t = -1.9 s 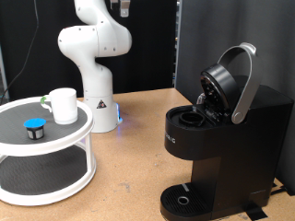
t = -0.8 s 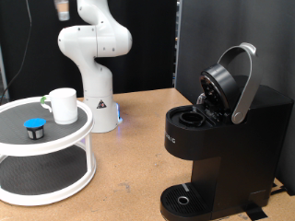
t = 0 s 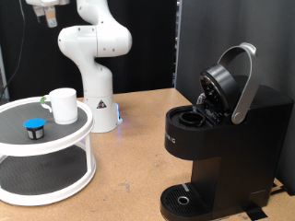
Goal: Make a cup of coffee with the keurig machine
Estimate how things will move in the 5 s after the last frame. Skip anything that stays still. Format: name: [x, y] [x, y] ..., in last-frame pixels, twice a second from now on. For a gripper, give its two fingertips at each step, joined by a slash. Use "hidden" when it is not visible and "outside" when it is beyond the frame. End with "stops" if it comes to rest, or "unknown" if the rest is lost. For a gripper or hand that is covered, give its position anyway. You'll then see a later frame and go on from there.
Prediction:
gripper: [60, 23]/[55, 19] [45, 27]/[38, 23] [40, 38]/[31, 32] [41, 39]/[29, 32] [36, 41]/[24, 35] [33, 44]/[22, 38] [42, 49]/[27, 43] [45, 72]/[29, 66] [43, 92]/[26, 85] [42, 111]/[26, 103] [43, 124]/[27, 115]

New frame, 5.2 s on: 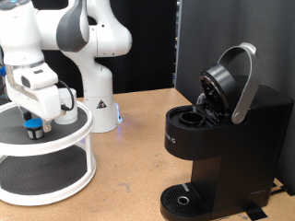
coffee pod with blue top: [35, 128] [35, 128] [37, 121] [41, 99] [52, 89] [76, 85] [97, 83] [123, 80] [138, 83] [152, 87] [169, 92]
gripper: [44, 127]/[28, 117] [44, 129]/[29, 120] [42, 127]/[32, 121] [45, 113]/[36, 108] [48, 88]/[38, 85] [66, 84]/[59, 82] [92, 78]/[86, 76] [104, 78]/[98, 76] [138, 75]/[130, 73] [153, 81]/[145, 79] [159, 80]/[151, 78]

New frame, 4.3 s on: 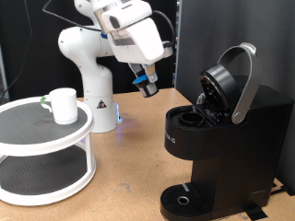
coffee pod with blue top: [146, 86] [162, 90] [179, 94] [187, 91] [185, 82] [185, 85] [188, 95] [190, 106] [191, 110] stops
gripper: [152, 79]/[144, 78] [154, 80]/[145, 79] [171, 85]/[163, 82] [190, 95]/[181, 89] [196, 89]/[185, 85] [191, 78]/[180, 75] [191, 83]/[180, 79] [197, 99]/[186, 94] [198, 107]/[186, 101] stops

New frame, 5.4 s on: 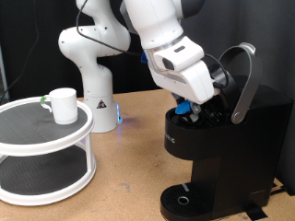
coffee pod with blue top: [188, 112] [190, 117] [191, 120] stops
gripper: [195, 110]/[184, 104] [195, 113]/[184, 108] [197, 115]/[186, 109] [202, 117]/[183, 108] [192, 94]/[173, 87] [185, 82]/[167, 77] [189, 62]/[173, 59] [179, 43]/[161, 40] [178, 44]/[159, 40] [186, 43]/[167, 39] [219, 35]/[196, 33]

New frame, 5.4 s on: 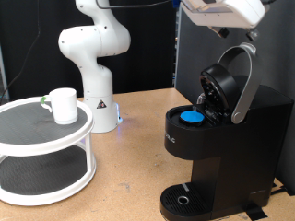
black coffee machine lid with silver handle: [230, 84] [230, 84] [230, 84] [230, 84] [229, 83] [224, 83] [219, 86] [213, 93] [207, 99] [204, 108] [203, 111]
gripper: [243, 34]/[218, 33] [257, 39]/[231, 36] [257, 37]/[243, 36] [254, 42]/[253, 41] [255, 47]/[255, 47] [247, 44]/[247, 44] [238, 45]/[238, 45] [225, 47]/[225, 47] [202, 57]/[202, 57] [182, 77]/[182, 77] [174, 101]/[174, 101]

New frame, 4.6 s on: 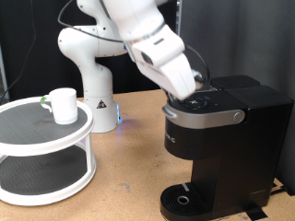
gripper: [178, 83]/[178, 82] [175, 103]/[175, 103] [177, 102]/[177, 102] [180, 95]/[180, 95] [176, 80]/[176, 80] [167, 82]/[167, 82] [157, 73]/[157, 73] [149, 89]/[149, 89] [145, 92]/[145, 91] [132, 95]/[132, 95] [125, 75]/[125, 75]

